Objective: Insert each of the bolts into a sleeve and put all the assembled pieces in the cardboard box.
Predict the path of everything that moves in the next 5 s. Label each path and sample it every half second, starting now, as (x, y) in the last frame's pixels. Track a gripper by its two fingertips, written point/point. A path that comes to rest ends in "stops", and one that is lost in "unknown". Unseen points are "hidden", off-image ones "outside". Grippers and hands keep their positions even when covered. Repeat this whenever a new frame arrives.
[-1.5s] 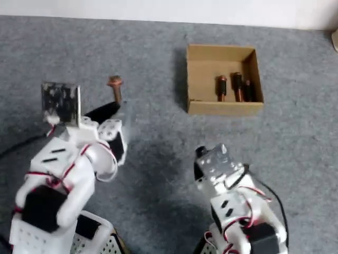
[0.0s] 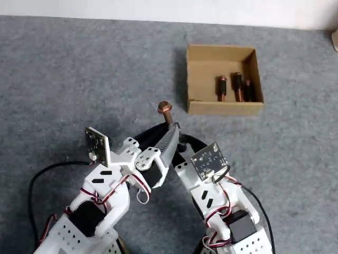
copper bolt: (167, 115) (170, 115) (173, 114) (175, 114) (181, 121) (189, 129) (188, 131) (187, 133) (196, 124) (206, 116) hidden
black sleeve: (181, 147) (182, 144) (183, 142) (184, 139) (187, 136) (188, 134) (188, 136) (187, 137) (196, 128) (205, 120) hidden
left gripper: (168, 123)/(177, 123) (171, 122)/(179, 122) (173, 121)/(181, 121) (176, 121)/(184, 121) (176, 123)/(192, 126) (175, 124)/(200, 131) (177, 127)/(191, 129) (156, 117)/(163, 115) (128, 106)/(135, 104) (115, 103)/(121, 101) (115, 103)/(120, 101)
right gripper: (175, 147)/(181, 137) (177, 145)/(183, 135) (178, 143)/(185, 133) (180, 141)/(187, 130) (182, 137)/(191, 128) (183, 132)/(196, 126) (181, 133)/(194, 128) (180, 134)/(192, 130) (190, 125)/(201, 122) (203, 100)/(215, 97) (207, 80)/(220, 78)

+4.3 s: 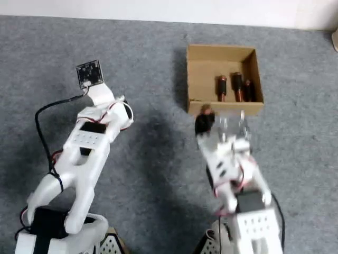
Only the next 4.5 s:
copper bolt: (206, 116) hidden hidden hidden hidden (208, 86) (202, 87) (199, 88) stops
black sleeve: (205, 120) hidden hidden hidden hidden (209, 88) (203, 90) stops
copper bolt with black sleeve: (222, 88) hidden hidden hidden hidden (232, 88) stops
left gripper: (115, 104)/(121, 102) (115, 103)/(120, 101) (115, 103)/(120, 101) (110, 107)/(117, 106) (105, 110)/(113, 110) (100, 114)/(110, 115) (108, 170)/(114, 170) (118, 183)/(123, 184) (119, 185)/(124, 186) (115, 183)/(121, 184)
right gripper: (200, 117)/(211, 114) (209, 74)/(221, 72) (205, 88)/(219, 87) (217, 62)/(238, 61) (228, 37)/(258, 35) (240, 11)/(278, 9) (238, 101)/(277, 94) (229, 169)/(257, 161) (230, 163)/(248, 162) (220, 168)/(234, 169)

